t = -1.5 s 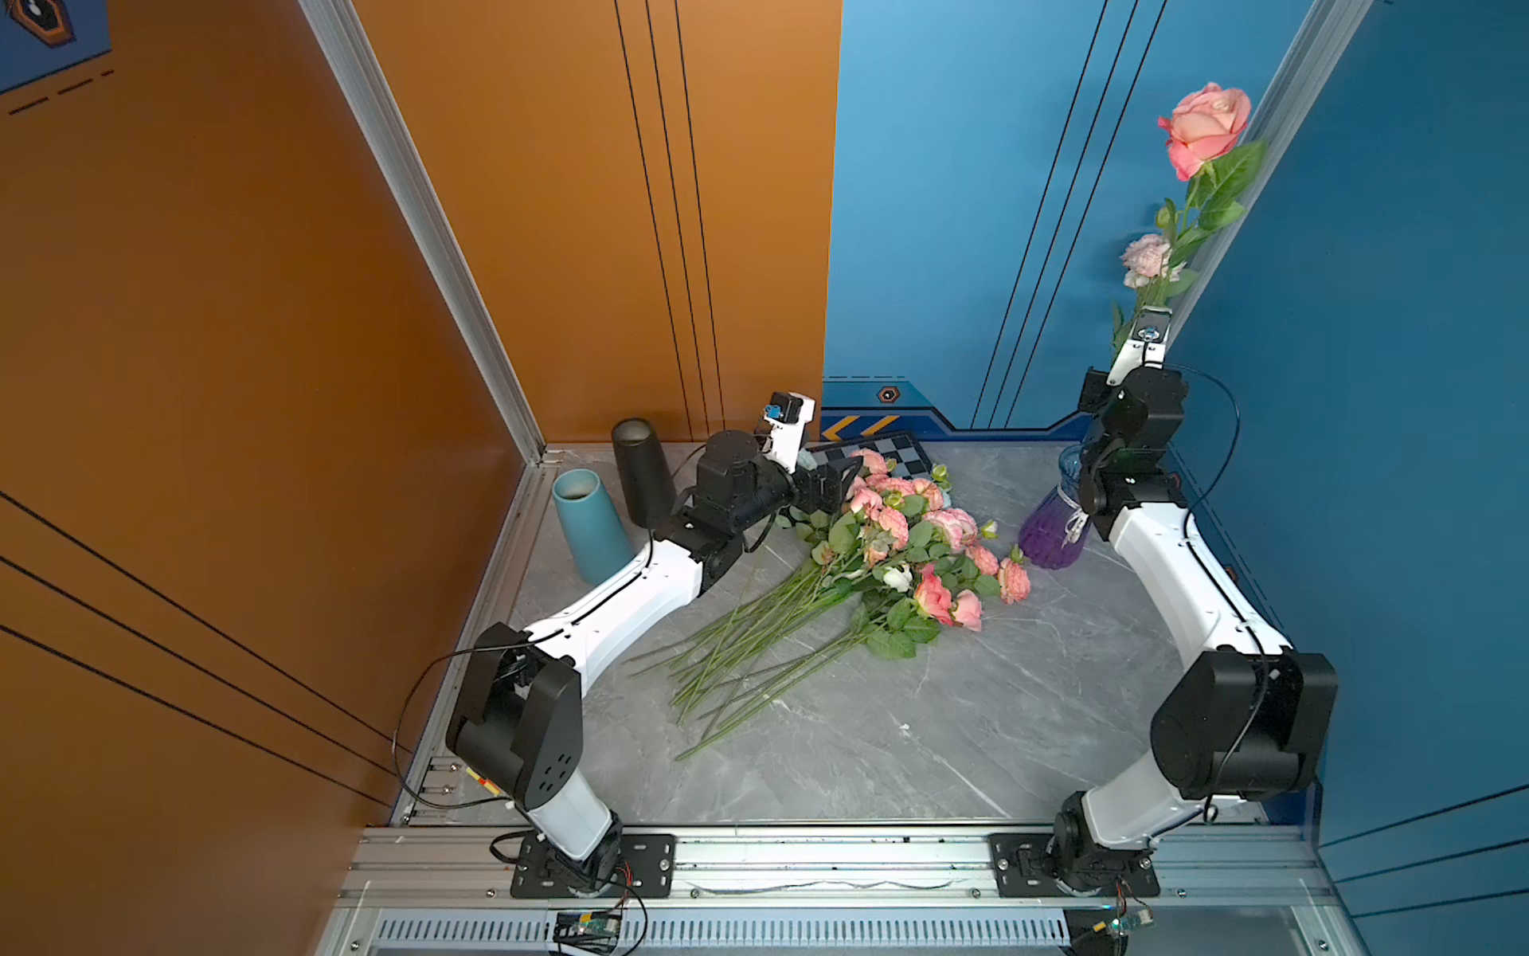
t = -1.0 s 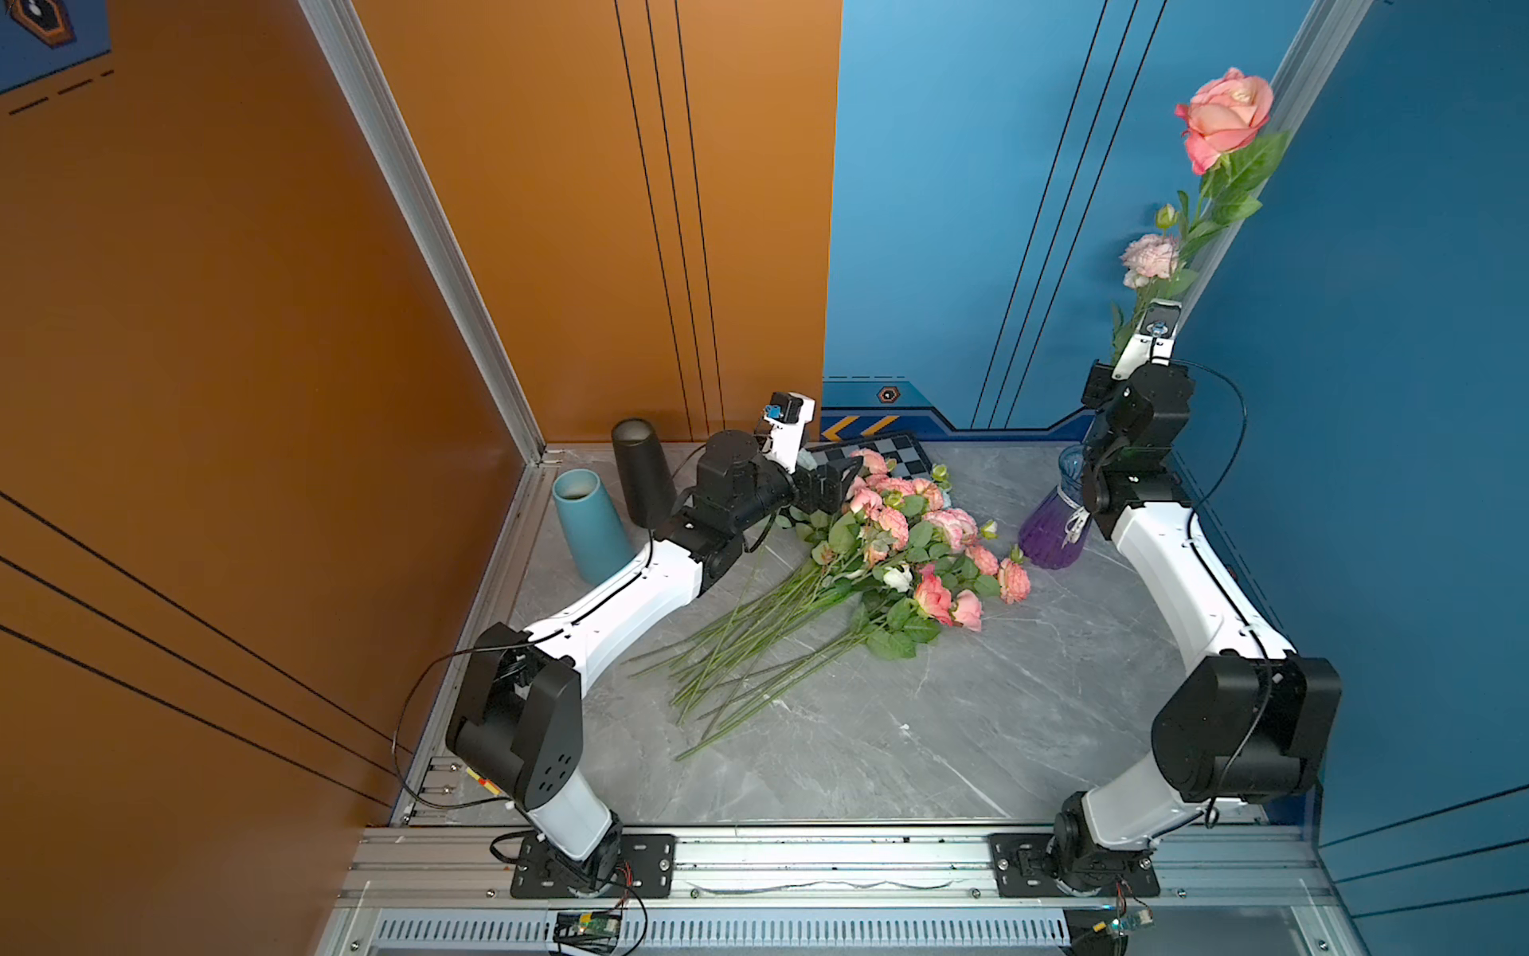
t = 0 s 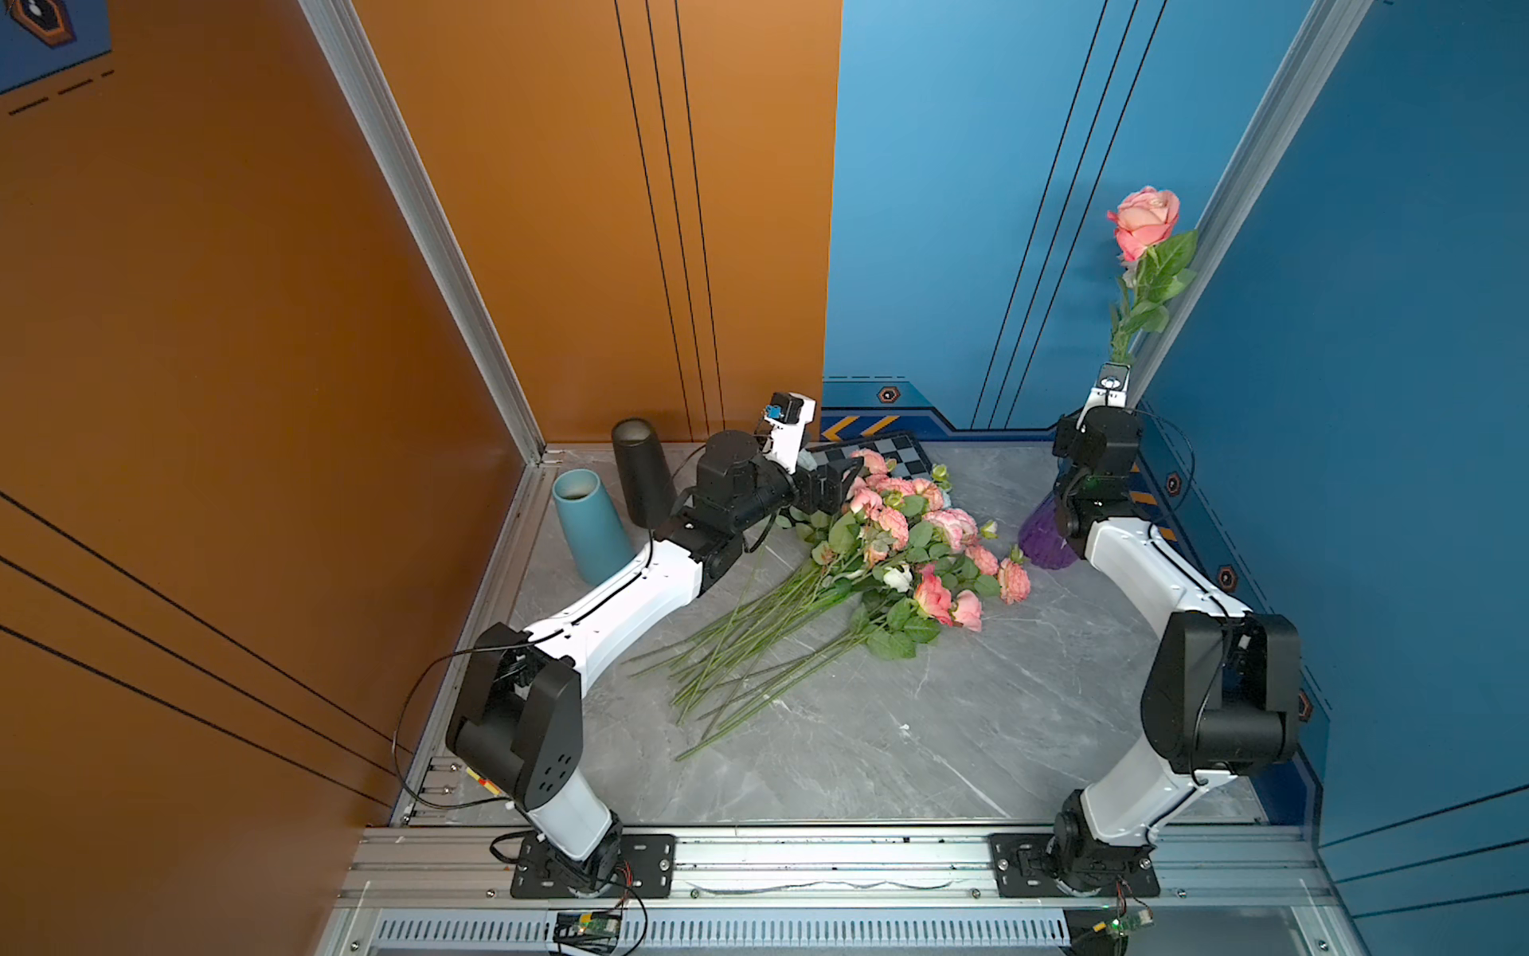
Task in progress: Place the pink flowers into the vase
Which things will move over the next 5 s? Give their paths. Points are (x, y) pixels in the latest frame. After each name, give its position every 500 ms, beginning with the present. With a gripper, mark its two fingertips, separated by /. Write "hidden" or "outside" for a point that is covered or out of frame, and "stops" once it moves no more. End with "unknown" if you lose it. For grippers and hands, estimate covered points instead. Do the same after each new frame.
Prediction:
large coral-pink rose stem: (1130, 318) (1124, 333) (1119, 348) (1113, 363) stops
robot's left gripper: (812, 436)/(863, 461) (812, 436)/(863, 461) (812, 436)/(863, 461) (799, 442)/(850, 464) (757, 462)/(808, 474) (726, 506)/(780, 515) (763, 570)/(814, 594) (774, 586)/(808, 604) (795, 578)/(816, 589) (802, 582)/(817, 589) (810, 580)/(813, 581)
robot's right gripper: (1106, 406)/(1110, 407) (1100, 428)/(1104, 429) (1095, 431)/(1110, 434) (1101, 420)/(1130, 428) (1089, 397)/(1161, 419) (1009, 422)/(1081, 434) (951, 476)/(1016, 482) (941, 501)/(1004, 505) stops

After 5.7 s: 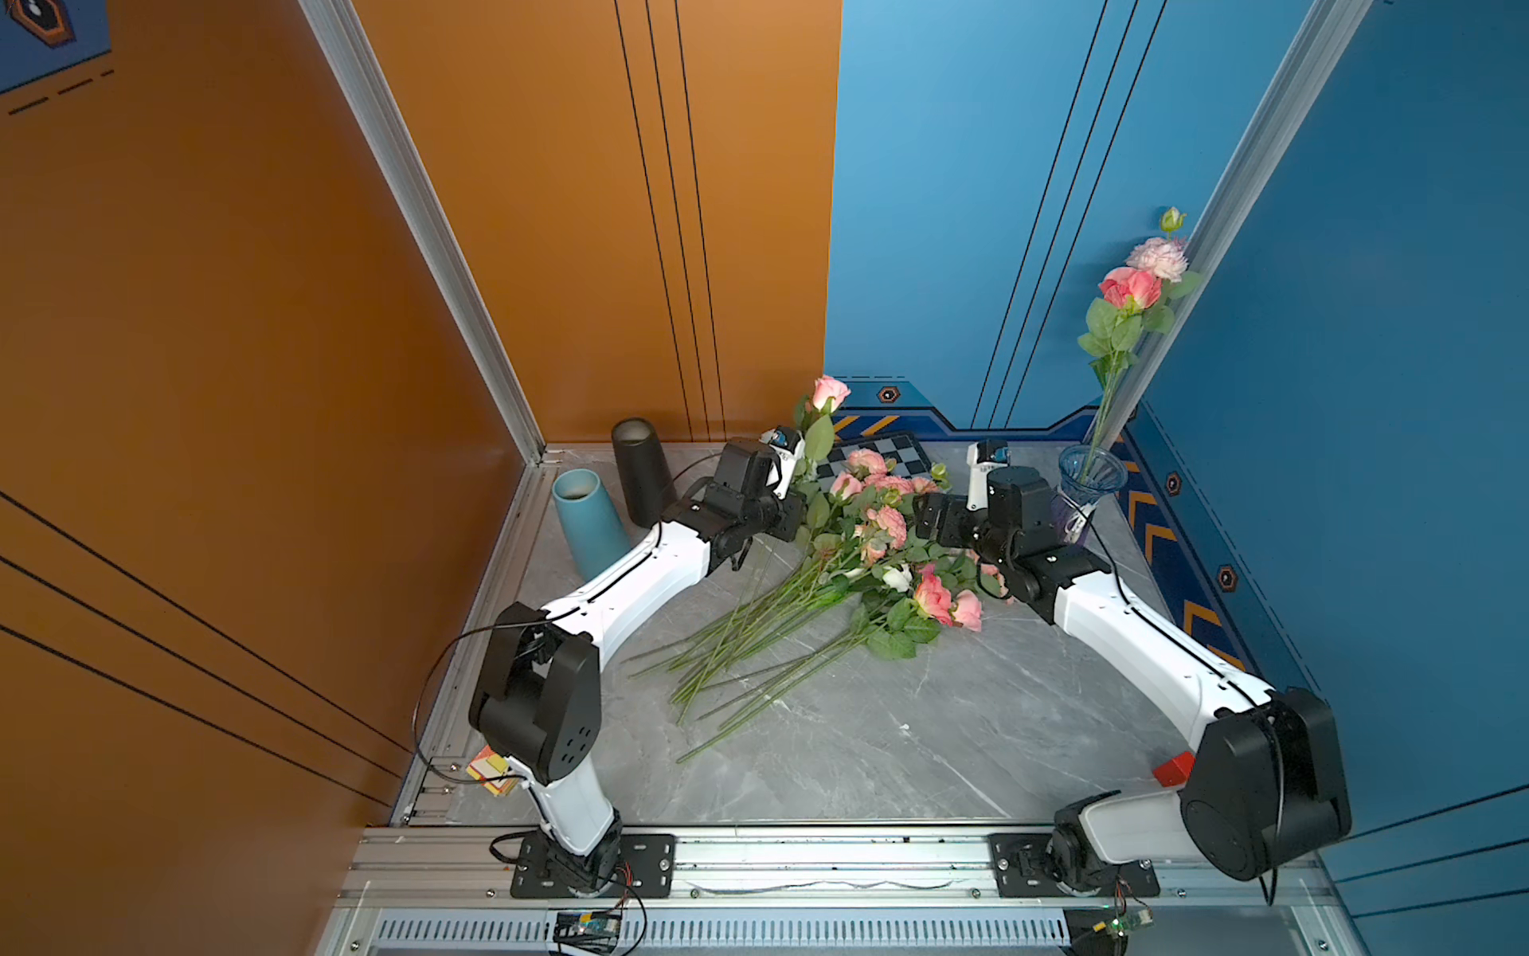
light pink rose stem: (800, 473) (796, 410) (796, 402) (798, 405) (800, 408) (803, 411) (912, 353) (1022, 296) (1070, 286) (1079, 308) (1087, 330)
robot's left gripper: (795, 499)/(798, 500) (803, 442)/(806, 443) (815, 432)/(818, 432) (822, 440)/(825, 440) (821, 443)/(824, 443) (819, 445)/(821, 445) (755, 445)/(799, 438) (796, 459)/(841, 466) (848, 487)/(893, 513) (864, 492)/(907, 525) (865, 492)/(909, 527)
robot's right gripper: (915, 502)/(971, 506) (837, 500)/(886, 494) (813, 485)/(852, 475) (820, 472)/(838, 467) (816, 472)/(826, 469) (817, 475)/(819, 474) (851, 459)/(853, 459) (995, 388)/(997, 388) (1096, 292)/(1099, 292) (1102, 323)/(1105, 323) (1091, 381)/(1093, 381)

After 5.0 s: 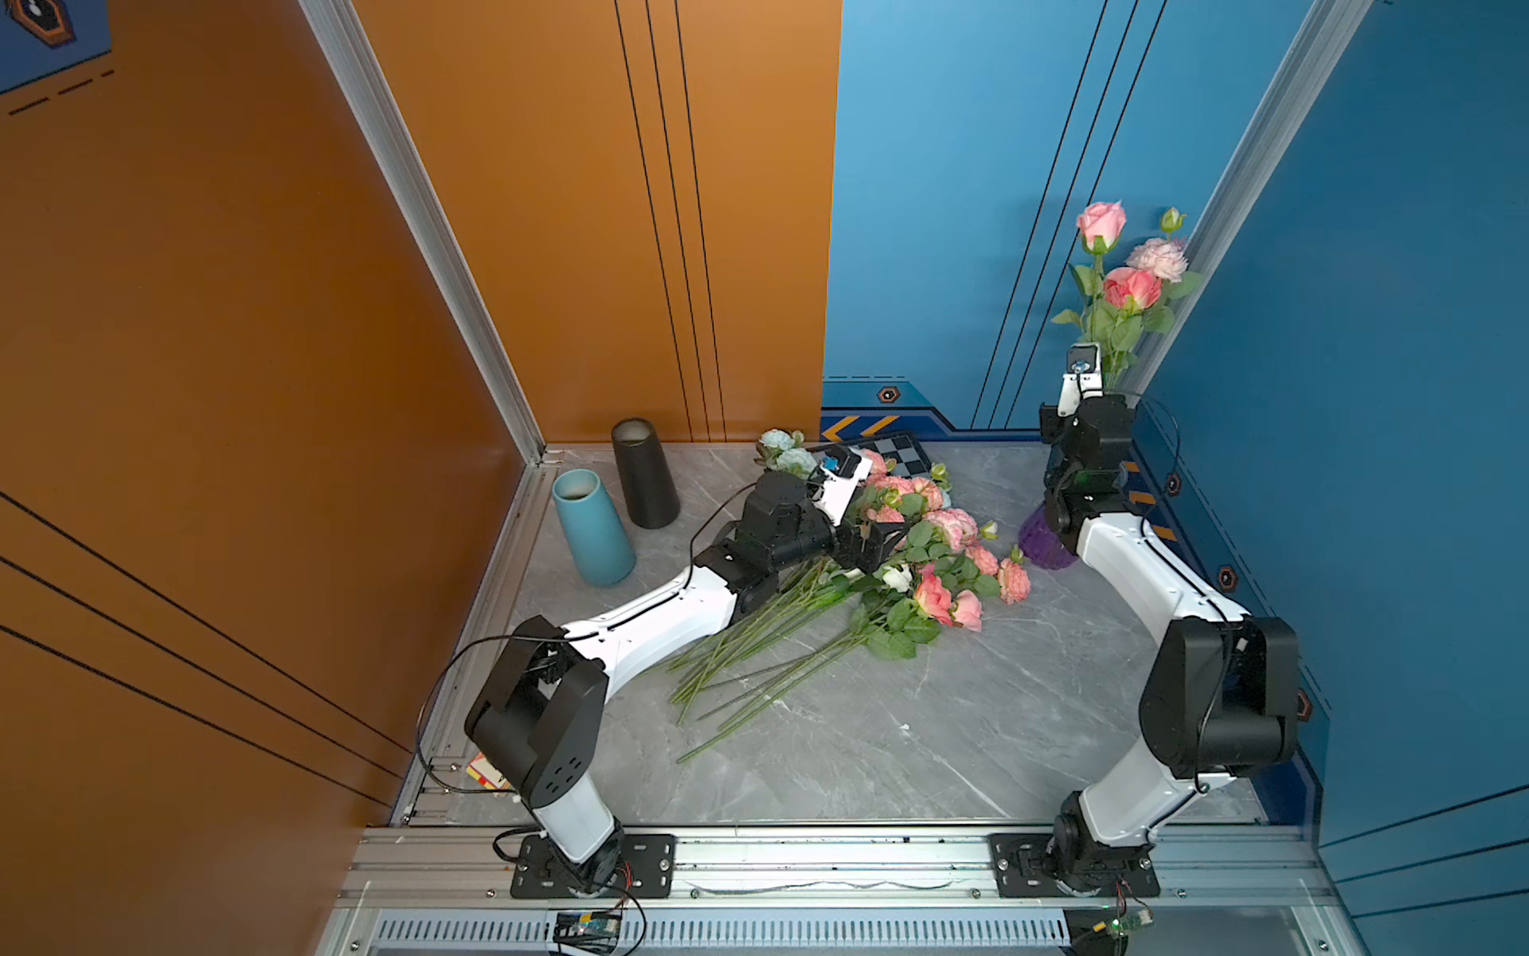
light pink rose stem: (1087, 330) (1099, 366) (1116, 382) stops
pink ruffled flower stem with pink bud: (841, 557) (841, 557) (841, 557) (841, 557) (841, 557) (841, 557) (841, 557) (841, 557) (832, 554) (820, 542) (823, 521)
robot's left gripper: (865, 492)/(909, 527) (866, 492)/(910, 528) (867, 493)/(912, 528) (853, 494)/(901, 528) (815, 523)/(864, 556) (793, 570)/(838, 598) (794, 600)/(819, 615) (786, 595)/(807, 606) (796, 600)/(805, 605) (801, 575)/(806, 577) (800, 538)/(804, 539)
robot's right gripper: (1091, 381)/(1093, 381) (1094, 427)/(1097, 427) (1099, 435)/(1108, 437) (1105, 427)/(1147, 436) (1090, 428)/(1168, 450) (942, 490)/(1006, 493) (918, 539)/(978, 541) (916, 543)/(975, 546) (914, 547)/(973, 549) (901, 553)/(959, 554) (865, 555)/(920, 553)

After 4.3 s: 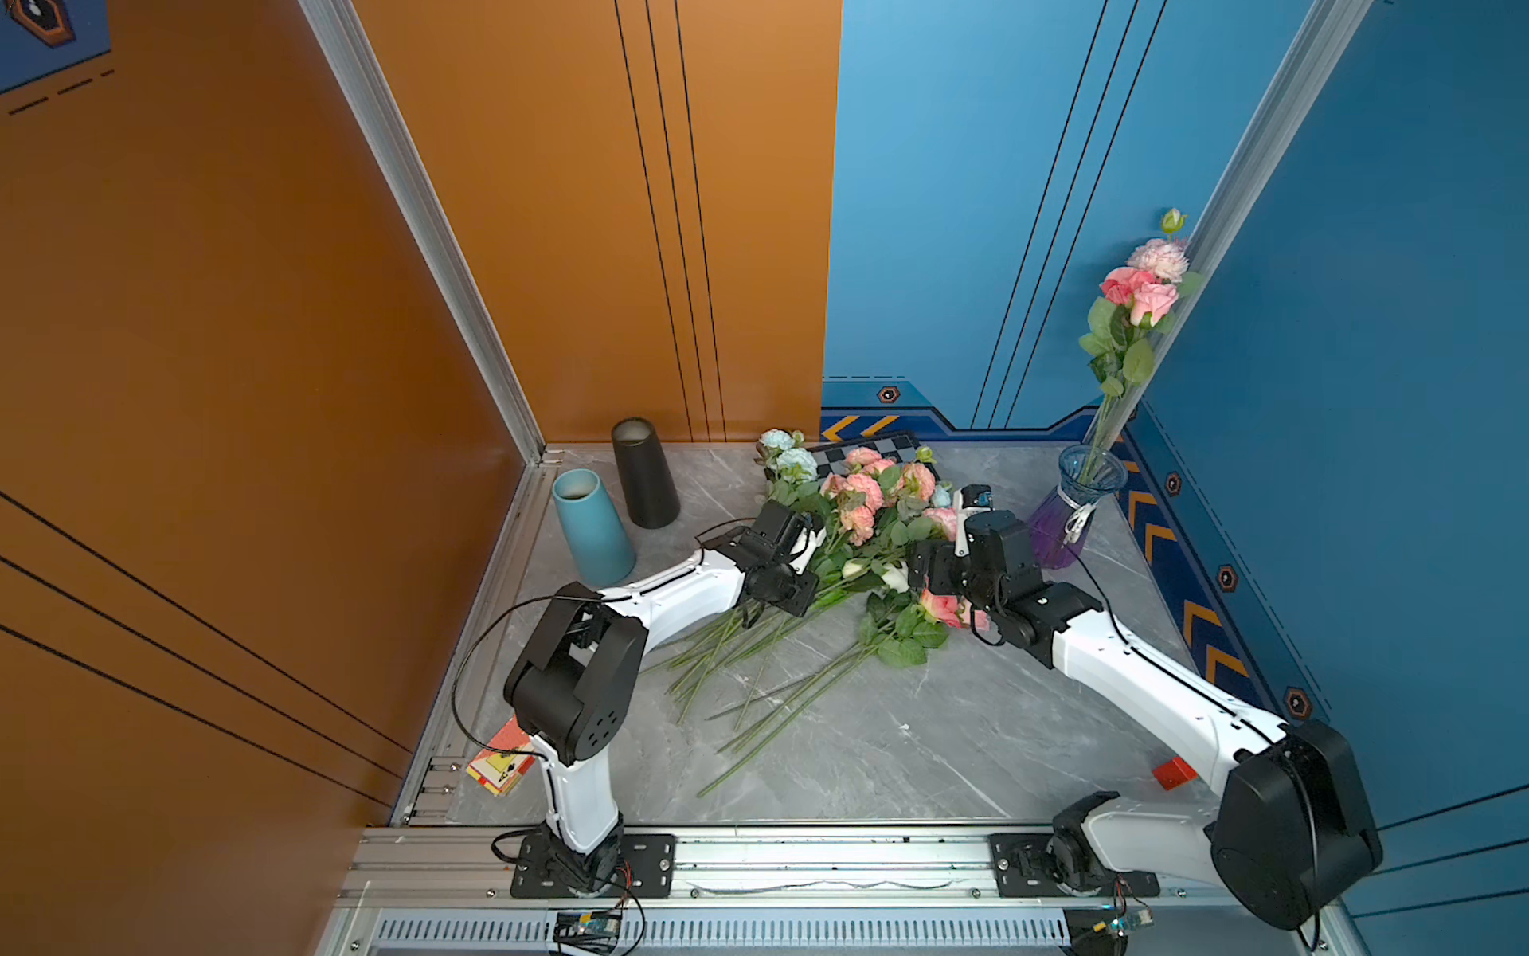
pink ruffled flower stem with pink bud: (819, 550) (822, 529) (825, 509) (834, 487) (843, 480) (847, 477) (855, 466) (873, 440) (948, 390) (1107, 303) (1168, 261)
robot's left gripper: (802, 591)/(807, 593) (794, 543)/(801, 545) (807, 533)/(810, 533) (821, 515)/(824, 516) (829, 515)/(833, 516) (834, 514)/(839, 515) (835, 514)/(839, 515) (824, 513)/(845, 519) (809, 511)/(859, 529) (882, 475)/(931, 518) (927, 481)/(970, 531)
robot's right gripper: (907, 550)/(966, 551) (883, 558)/(940, 557) (854, 541)/(908, 542) (839, 496)/(890, 510) (836, 487)/(874, 505) (834, 485)/(856, 498) (838, 482)/(843, 485) (845, 472)/(849, 474) (921, 418)/(925, 419) (1108, 334)/(1115, 334) (1155, 297)/(1161, 297)

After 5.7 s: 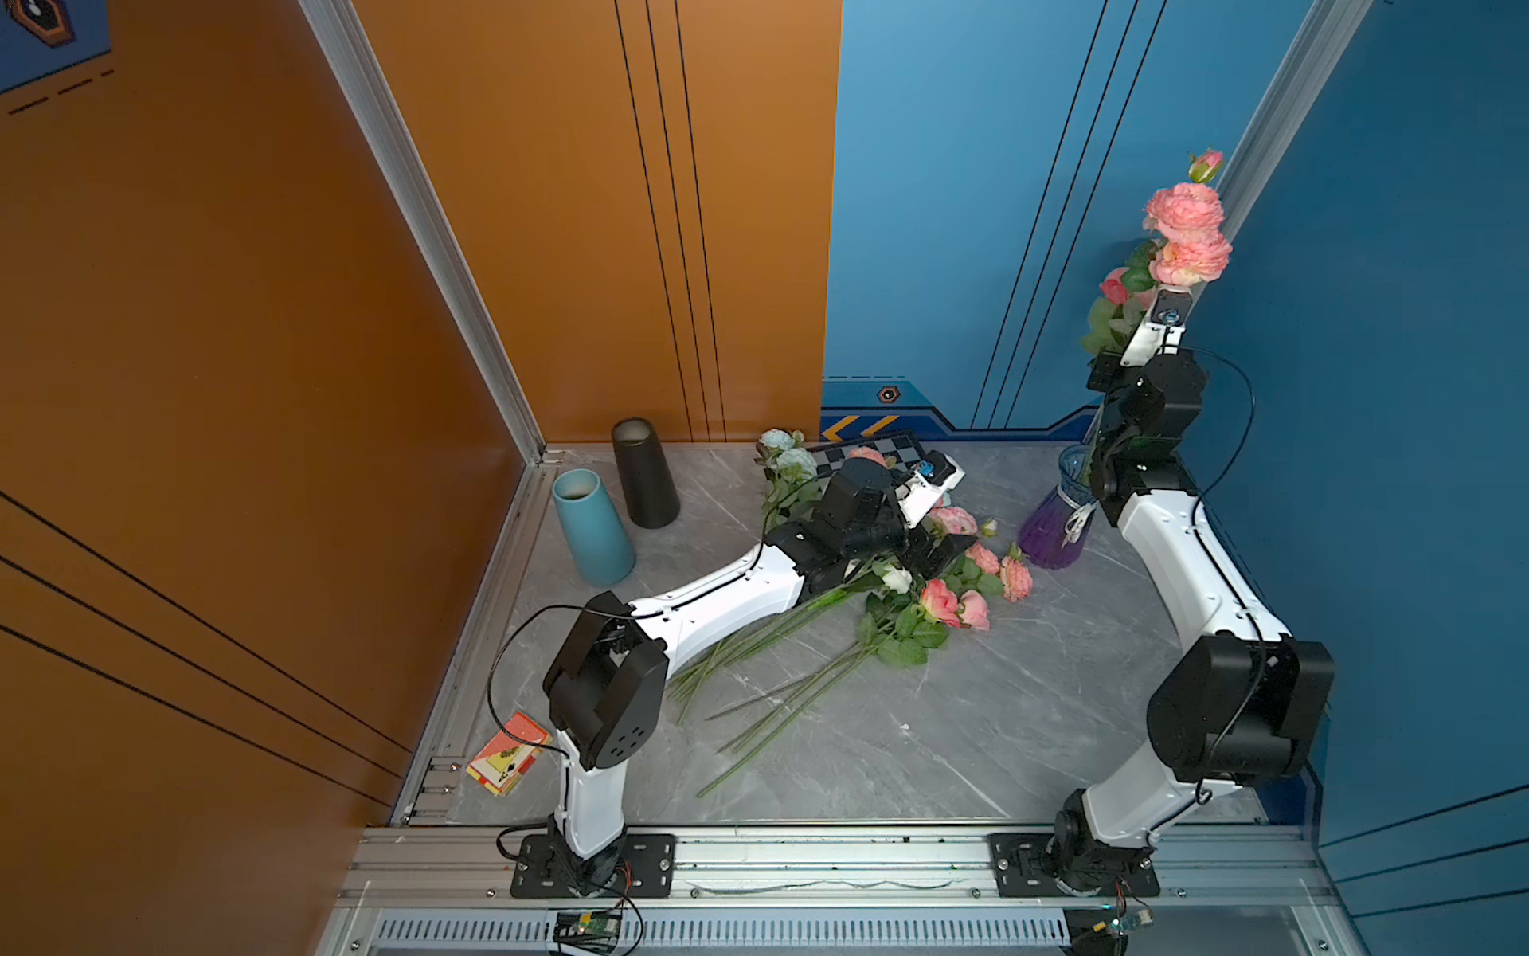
pink ruffled flower stem with pink bud: (1159, 304) (1137, 346) (1127, 367) (1114, 385) (1100, 394) (1090, 393) stops
robot's left gripper: (935, 490)/(976, 540) (933, 491)/(973, 541) (929, 501)/(969, 549) (925, 503)/(964, 552) (925, 503)/(965, 555) (913, 502)/(956, 554) (858, 497)/(908, 536) (792, 549)/(842, 572) (800, 555)/(837, 573) (806, 552)/(822, 559) (825, 550)/(828, 552)
robot's right gripper: (1146, 323)/(1152, 324) (1117, 383)/(1123, 384) (1117, 394)/(1123, 395) (1104, 401)/(1130, 406) (1106, 392)/(1160, 406) (1114, 396)/(1189, 420) (1132, 411)/(1205, 446) (1024, 465)/(1090, 488) (955, 500)/(1015, 512) (949, 507)/(1008, 519) (938, 512)/(996, 523)

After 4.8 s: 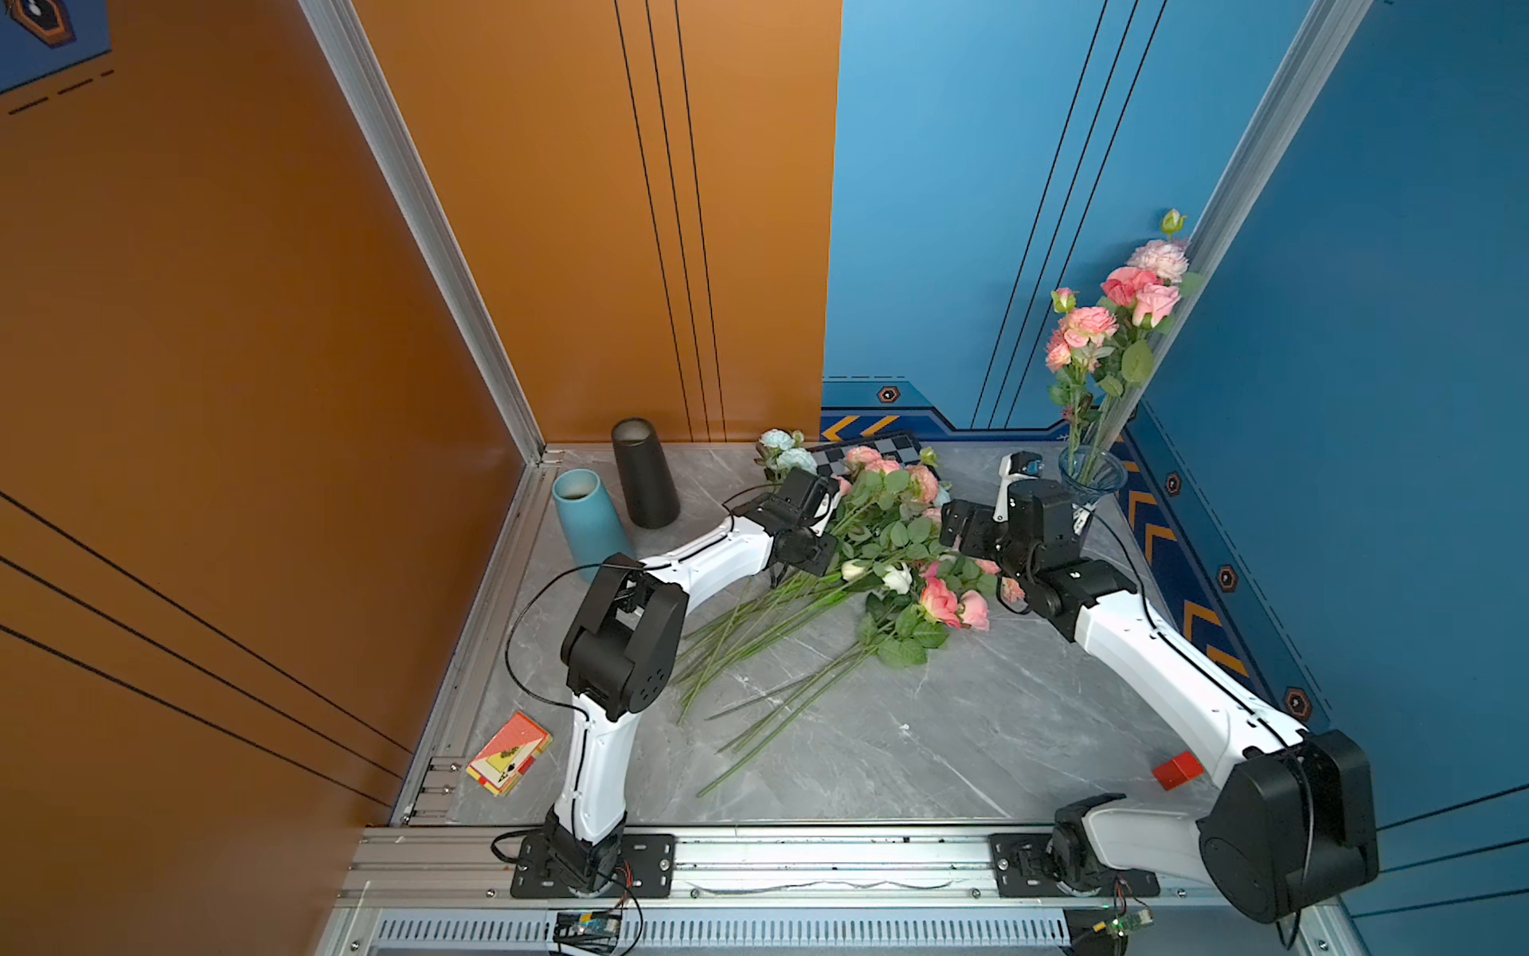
peach-pink peony stem with green bud: (851, 526) (851, 514) (846, 477) (840, 427) (802, 353) (765, 281) (760, 217) (747, 182) (767, 227) (829, 292) (889, 337)
robot's left gripper: (817, 550)/(823, 552) (835, 542)/(838, 544) (840, 516)/(843, 517) (825, 474)/(828, 475) (796, 436)/(799, 437) (724, 342)/(729, 343) (697, 254)/(703, 254) (730, 253)/(734, 253) (733, 284)/(737, 284) (787, 339)/(790, 340) (833, 380)/(837, 381)
robot's right gripper: (943, 509)/(1002, 521) (931, 515)/(988, 525) (923, 519)/(979, 529) (903, 492)/(958, 501) (869, 471)/(923, 477) (834, 487)/(887, 488) (830, 491)/(882, 491) (827, 506)/(878, 505) (834, 484)/(883, 487) (863, 383)/(908, 393) (881, 363)/(919, 376)

